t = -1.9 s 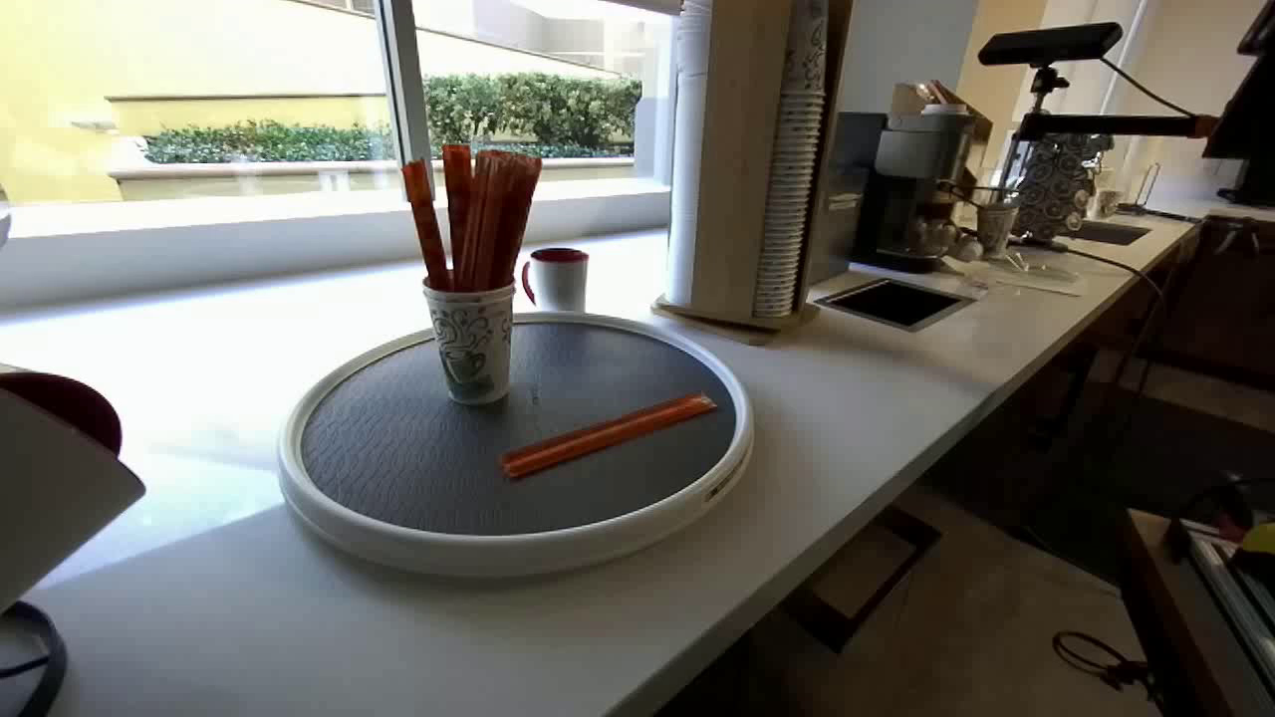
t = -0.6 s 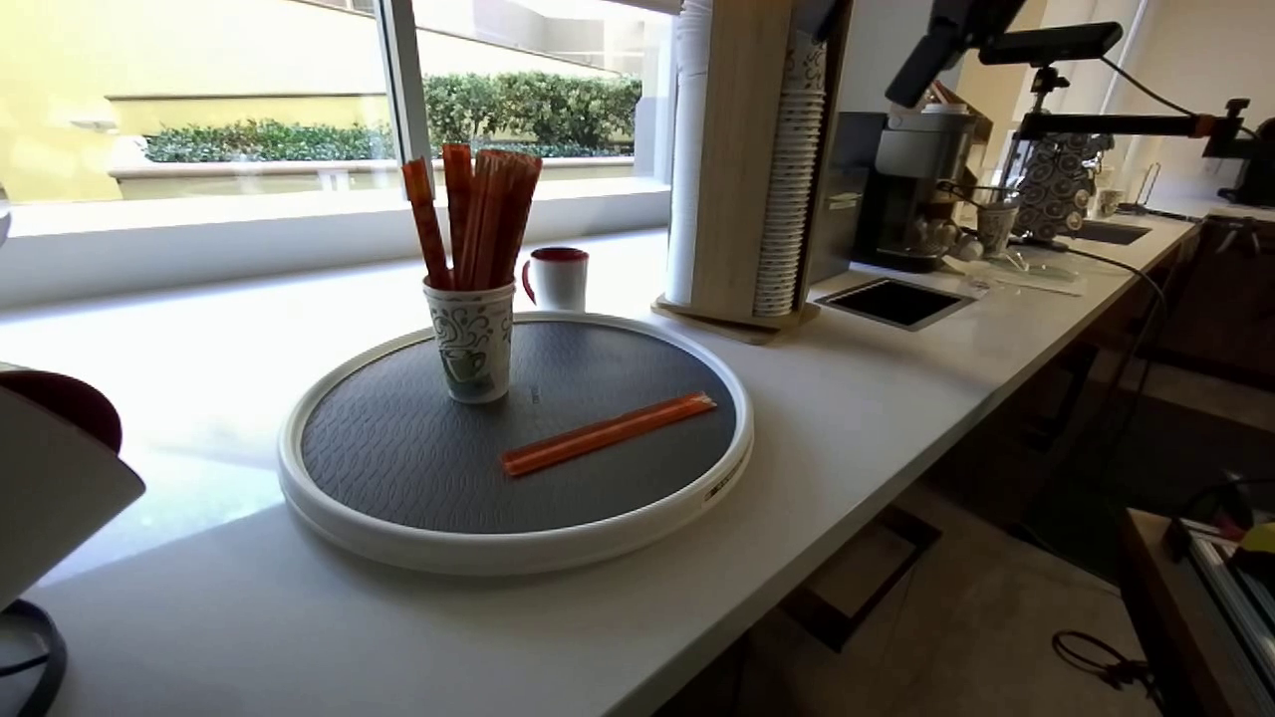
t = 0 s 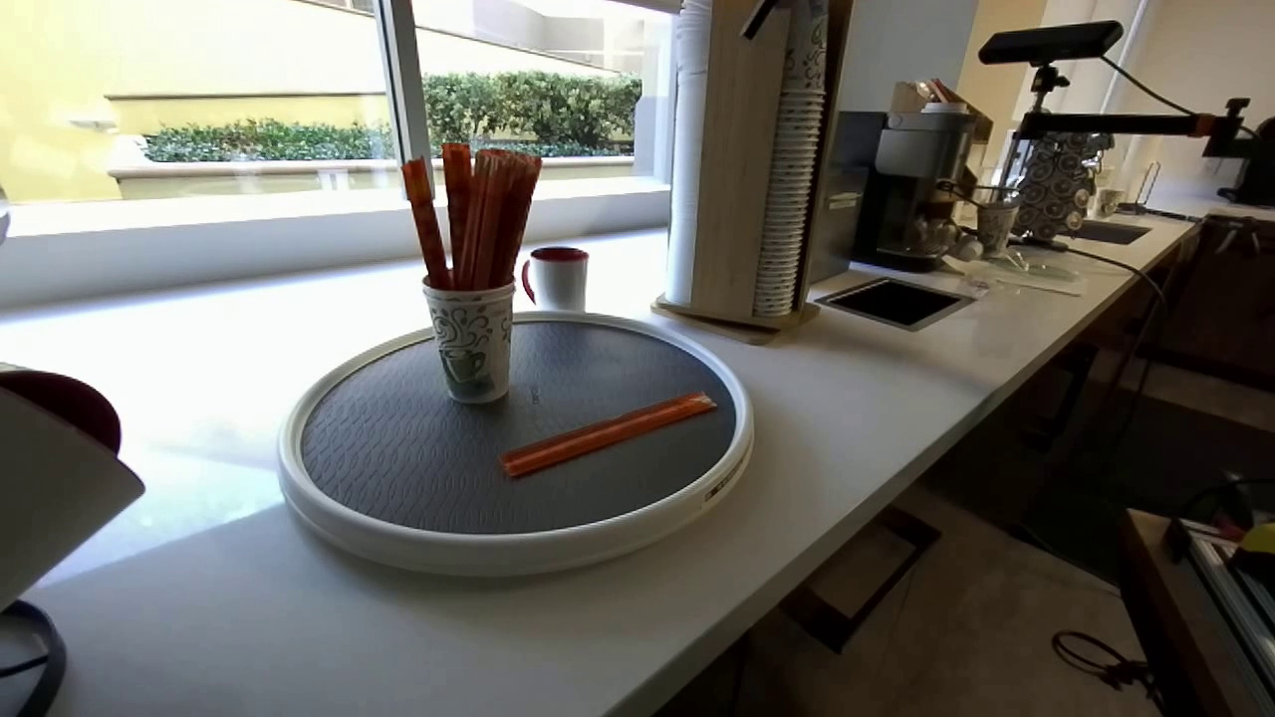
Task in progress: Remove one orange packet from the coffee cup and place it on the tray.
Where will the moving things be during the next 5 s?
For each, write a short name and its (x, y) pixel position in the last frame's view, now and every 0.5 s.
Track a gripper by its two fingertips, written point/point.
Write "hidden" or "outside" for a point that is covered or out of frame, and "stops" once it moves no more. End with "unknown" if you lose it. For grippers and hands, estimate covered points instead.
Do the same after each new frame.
gripper: (742, 40)/outside (703, 52)/outside (678, 82)/(592, 11) (627, 148)/(546, 86) (621, 145)/(542, 83) (623, 159)/(547, 102) (600, 176)/(527, 117) (595, 160)/(518, 102) (582, 131)/(506, 71) (564, 129)/(490, 56) (574, 124)/(519, 61)

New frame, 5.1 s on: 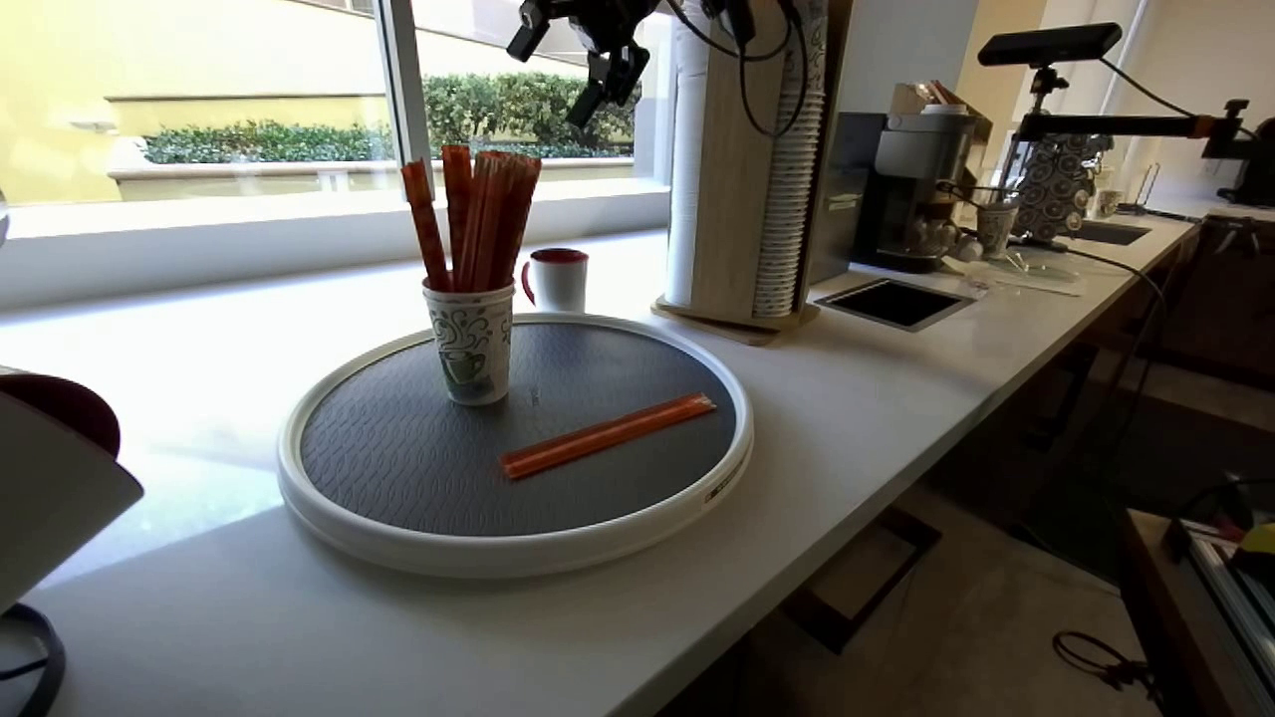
orange packet: (502, 273) (502, 273) (502, 273) (501, 273) (500, 273) (491, 272) (478, 271) (466, 268) (459, 266) (447, 263) (437, 250)
patterned paper coffee cup: (472, 343) (472, 343) (472, 343) (472, 343) (472, 343) (466, 345) (457, 350) (450, 356) (445, 361) (434, 371) (433, 379)
gripper: (572, 125)/(519, 65) (548, 161)/(505, 120) (530, 172)/(496, 145) (529, 179)/(501, 160) (526, 183)/(507, 171) (513, 182)/(503, 175) (499, 177)/(495, 175) (493, 165)/(489, 162) (484, 159)/(480, 157) (466, 152)/(462, 150) (446, 141)/(441, 139)

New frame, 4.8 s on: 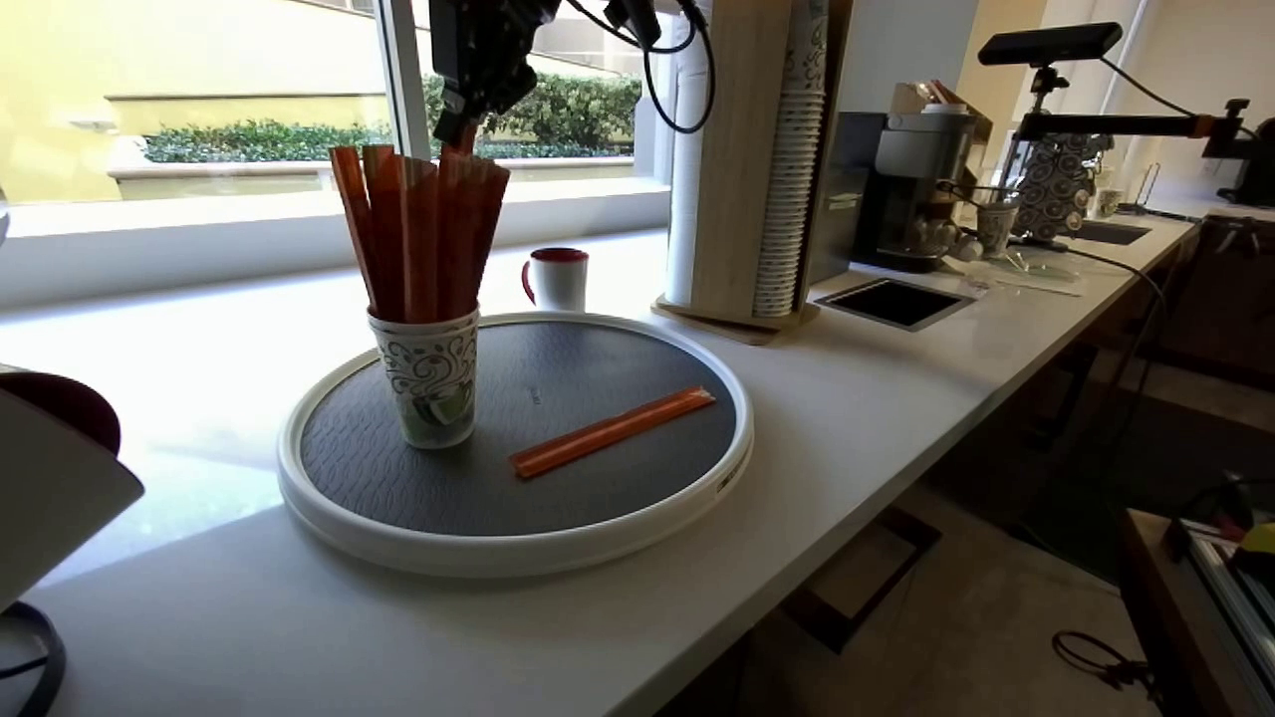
orange packet: (440, 261) (431, 233) (430, 178) (430, 122) (417, 51) hidden (327, 8) (338, 51) (377, 66) (429, 61) (505, 140)
gripper: (453, 148)/(449, 145) (442, 126)/(437, 124) (441, 93)/(436, 89) (443, 21)/(438, 17) outside outside outside (404, 20)/(399, 13) (440, 42)/(437, 35) (512, 27)/(509, 19) (576, 124)/(573, 118)

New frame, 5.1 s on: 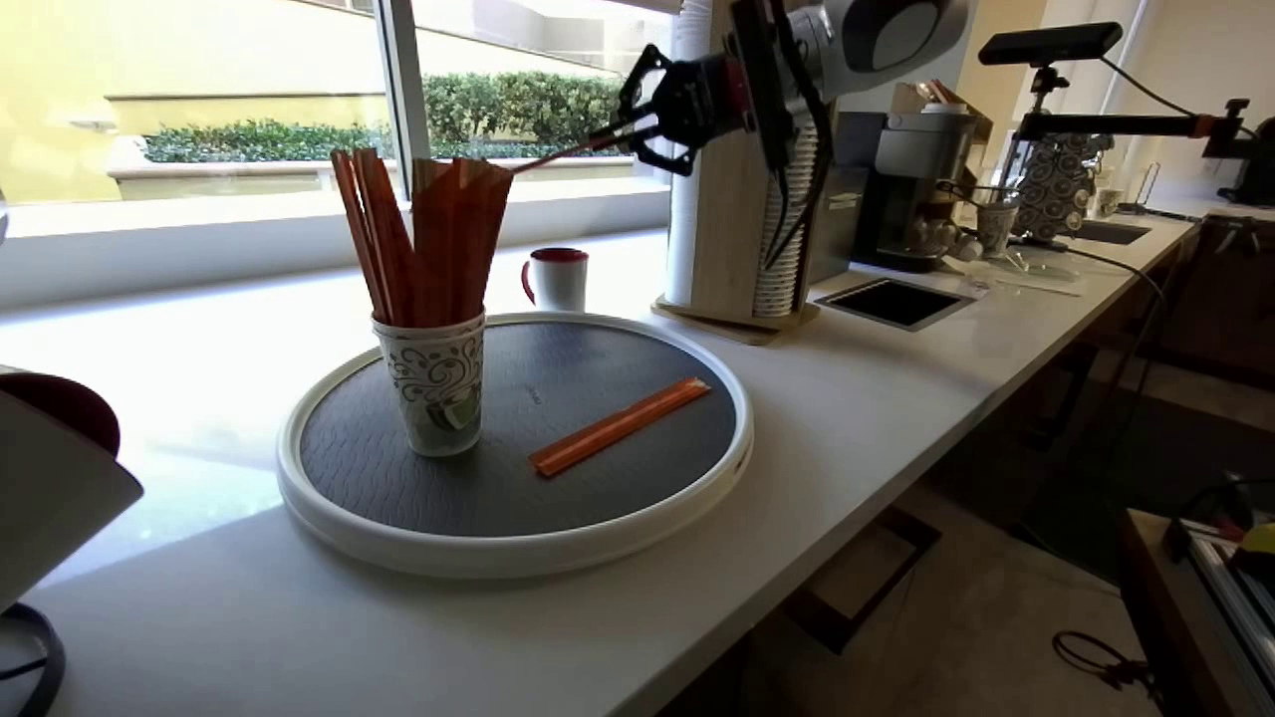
orange packet: (530, 165) (545, 206) (547, 246) (556, 287) (561, 317) (567, 331) (569, 337) (568, 340) (568, 343) stops
gripper: (592, 152)/(590, 145) (617, 190)/(615, 184) (614, 222)/(612, 217) (626, 260)/(624, 255) (632, 292)/(630, 287) (637, 309)/(623, 277) (650, 319)/(625, 262) (654, 322)/(627, 259) (653, 322)/(625, 258) (654, 321)/(624, 258) (670, 324)/(634, 268)

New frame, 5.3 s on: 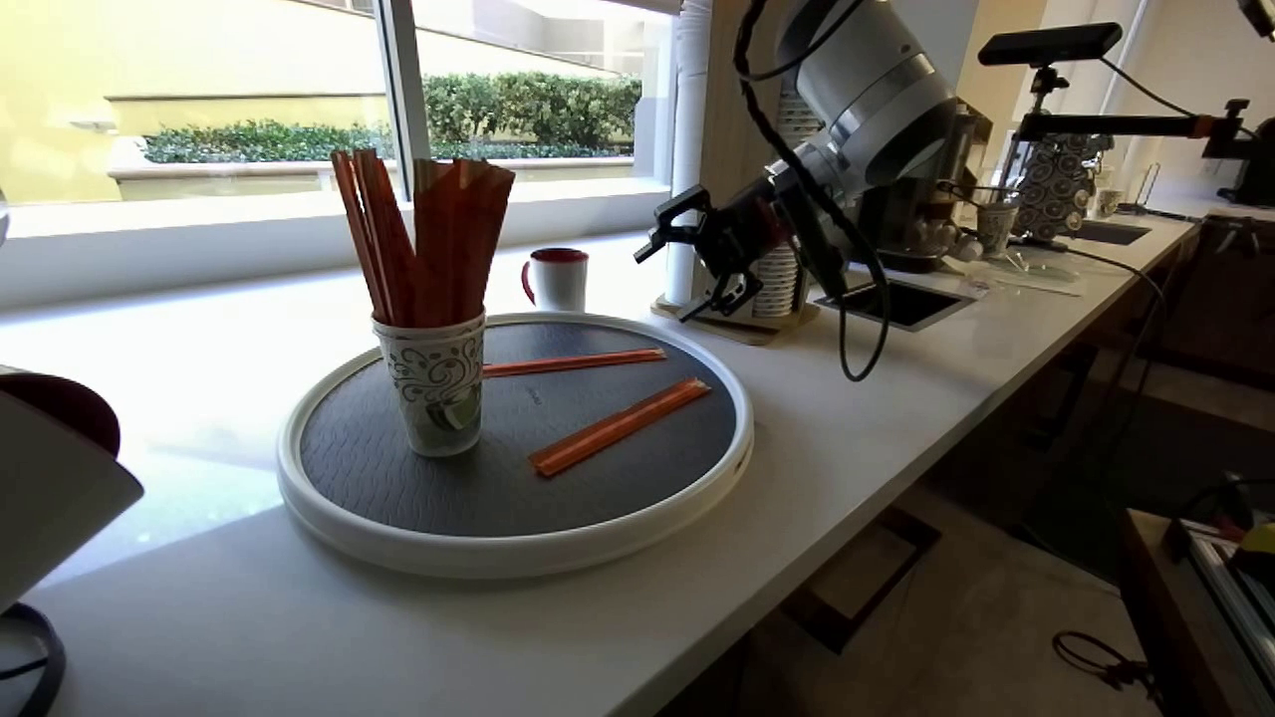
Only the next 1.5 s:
gripper: (676, 319)/(636, 266) (709, 305)/(659, 269) (765, 260)/(714, 244) (878, 84)/(831, 70)

